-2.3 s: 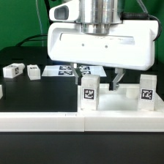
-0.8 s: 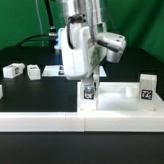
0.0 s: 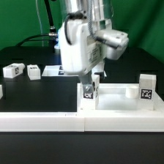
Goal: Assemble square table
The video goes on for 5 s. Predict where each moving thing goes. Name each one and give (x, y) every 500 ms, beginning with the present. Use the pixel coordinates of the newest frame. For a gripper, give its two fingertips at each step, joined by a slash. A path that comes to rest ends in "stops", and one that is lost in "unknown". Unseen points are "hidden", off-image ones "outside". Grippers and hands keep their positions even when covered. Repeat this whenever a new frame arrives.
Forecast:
white square tabletop: (114, 102) (114, 102) (114, 102) (114, 102) (114, 102) (114, 102) (114, 102) (114, 102) (114, 102) (112, 100) (107, 95)
white table leg with tags: (90, 93) (90, 93) (90, 93) (90, 93) (90, 93) (90, 93) (90, 93) (90, 93) (90, 93) (89, 92) (88, 88)
white table leg with tags: (147, 93) (147, 93) (147, 93) (147, 93) (147, 93) (147, 93) (147, 93) (147, 93) (147, 93) (145, 91) (140, 86)
gripper: (99, 81)/(91, 90) (116, 65)/(111, 72) (121, 64)/(118, 71) (118, 61)/(121, 70) (118, 62)/(121, 71) (110, 75)/(112, 81) (101, 85)/(103, 94) (102, 87)/(104, 95) (103, 90)/(103, 92) (103, 90)/(103, 91) (95, 86)/(96, 87)

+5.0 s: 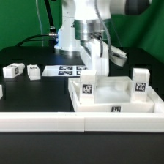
white square tabletop: (107, 95) (96, 89) (86, 86) (76, 83) (77, 81) (71, 79) (71, 82) (79, 89) (85, 94) (88, 95) (103, 98)
white table leg with tags: (88, 88) (90, 79) (94, 76) (95, 73) (106, 70) (101, 66) hidden hidden hidden hidden hidden
white table leg with tags: (140, 86) (130, 76) (120, 71) (104, 66) (95, 63) hidden hidden hidden (54, 73) (58, 73) (74, 74)
gripper: (95, 86)/(96, 87) (79, 80)/(80, 81) (55, 80)/(56, 80) (47, 80)/(49, 81) (47, 83)/(49, 83) (50, 84)/(52, 83) (58, 88)/(59, 87) (65, 93)/(65, 93) (96, 105)/(95, 105) (95, 105)/(94, 104) (114, 112)/(113, 111)

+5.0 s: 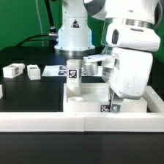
white square tabletop: (103, 98) (108, 98) (113, 97) (116, 100) (115, 102) stops
white table leg with tags: (74, 74) (79, 74) (84, 74) (88, 75) stops
gripper: (114, 112)/(113, 111) (114, 112)/(113, 111) (114, 111)/(113, 111) (129, 111)/(128, 110) (129, 115)/(125, 107) (130, 117)/(124, 106) (129, 117)/(124, 106) (106, 78)/(108, 72) (100, 79)/(113, 75) (49, 55)/(71, 54) (50, 56)/(74, 55)

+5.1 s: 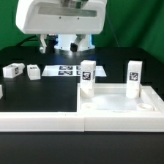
white table leg with tags: (34, 72) (34, 72) (34, 72) (34, 72) (34, 72) (34, 72) (34, 72) (34, 72) (34, 72) (37, 56) (36, 45)
gripper: (48, 54)/(72, 53) (34, 53)/(58, 51) (34, 57)/(57, 54) (28, 58)/(50, 55) (21, 61)/(43, 58) (21, 61)/(43, 58) (22, 71)/(43, 68) (24, 72)/(44, 70) (29, 71)/(39, 70) (32, 57)/(42, 56) (32, 43)/(42, 42)

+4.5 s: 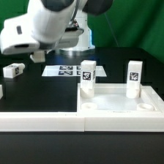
white table leg with tags: (37, 56) (36, 45) (44, 39) (54, 35) (78, 40) (105, 48) (119, 61) (134, 69) (145, 69) (156, 69) (150, 76)
gripper: (32, 57)/(42, 56) (32, 43)/(42, 42) (42, 35)/(54, 35) (44, 28)/(57, 29) (73, 31)/(88, 33) (98, 37)/(114, 39) (95, 52)/(110, 52) (127, 59)/(142, 58) (141, 65)/(156, 65) (150, 59)/outside (141, 65)/(155, 65)

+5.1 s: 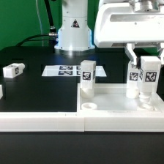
white table leg with tags: (148, 78) (148, 82) (149, 87) (148, 91) (147, 90) stops
gripper: (141, 67)/(156, 66) (140, 71)/(155, 71) (141, 77)/(156, 76) (141, 81)/(155, 81) (134, 82)/(163, 82) (132, 82)/(163, 82) (128, 81)/(160, 81) (122, 75)/(155, 76) (131, 82)/outside (136, 83)/(159, 84) (140, 84)/(155, 86)

